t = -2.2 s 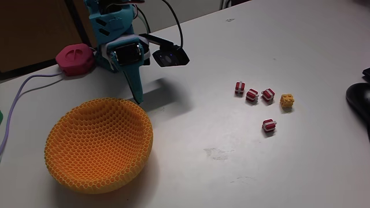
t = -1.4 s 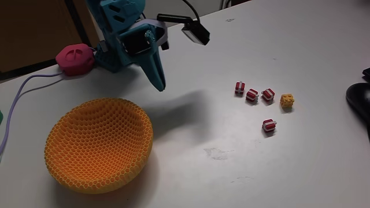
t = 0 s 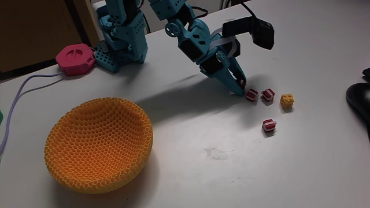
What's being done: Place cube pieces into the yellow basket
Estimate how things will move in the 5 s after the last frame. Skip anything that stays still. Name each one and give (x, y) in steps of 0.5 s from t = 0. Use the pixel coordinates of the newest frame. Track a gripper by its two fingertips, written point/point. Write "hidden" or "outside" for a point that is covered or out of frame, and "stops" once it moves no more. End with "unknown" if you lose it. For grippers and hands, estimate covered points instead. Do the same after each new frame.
red and white cube: (240, 87) (192, 108) (144, 130) (96, 152) (101, 152) (103, 153) (103, 153) (103, 153) (103, 152) (101, 151) (100, 150)
red and white cube: (252, 95) (252, 96) (252, 96) (253, 96) (253, 96) (253, 96) (254, 94) (198, 104) (112, 130) (111, 140) (110, 150)
teal gripper: (242, 96)/(245, 86) (185, 109)/(198, 100) (127, 122)/(152, 115) (70, 135)/(106, 129) (170, 112)/(189, 98) (238, 103)/(246, 85) (252, 104)/(258, 91) (195, 110)/(202, 103) (128, 127)/(138, 118) (184, 118)/(192, 105) (239, 108)/(246, 93)

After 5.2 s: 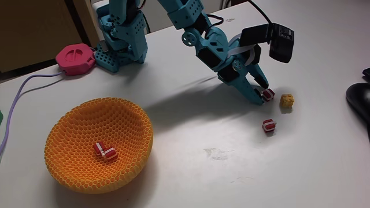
red and white cube: (109, 154) (109, 154) (109, 154) (106, 155) (102, 156) (102, 156) (102, 156) (102, 156) (102, 156) (100, 156) (98, 155)
red and white cube: (268, 95) (228, 101) (162, 117) (104, 141) (113, 146) stops
red and white cube: (269, 125) (269, 125) (269, 125) (269, 125) (269, 125) (269, 125) (270, 123) (244, 120) (186, 126) (149, 140) (111, 155)
teal gripper: (261, 105)/(267, 88) (224, 109)/(230, 98) (158, 125)/(167, 116) (100, 138)/(121, 127) (161, 125)/(187, 111) (245, 126)/(258, 105) (265, 134)/(274, 117) (244, 132)/(249, 122) (203, 127)/(208, 118) (209, 115)/(216, 104) (215, 102)/(225, 89)

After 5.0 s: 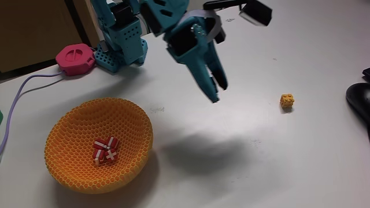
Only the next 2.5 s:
yellow cube: (287, 101) (287, 101) (287, 101) (276, 101) (123, 124) (112, 159)
teal gripper: (215, 102)/(225, 89) (259, 110)/(266, 90) (281, 113)/(287, 94) (275, 111)/(279, 99) (114, 132)/(129, 120) (80, 135)/(108, 124)

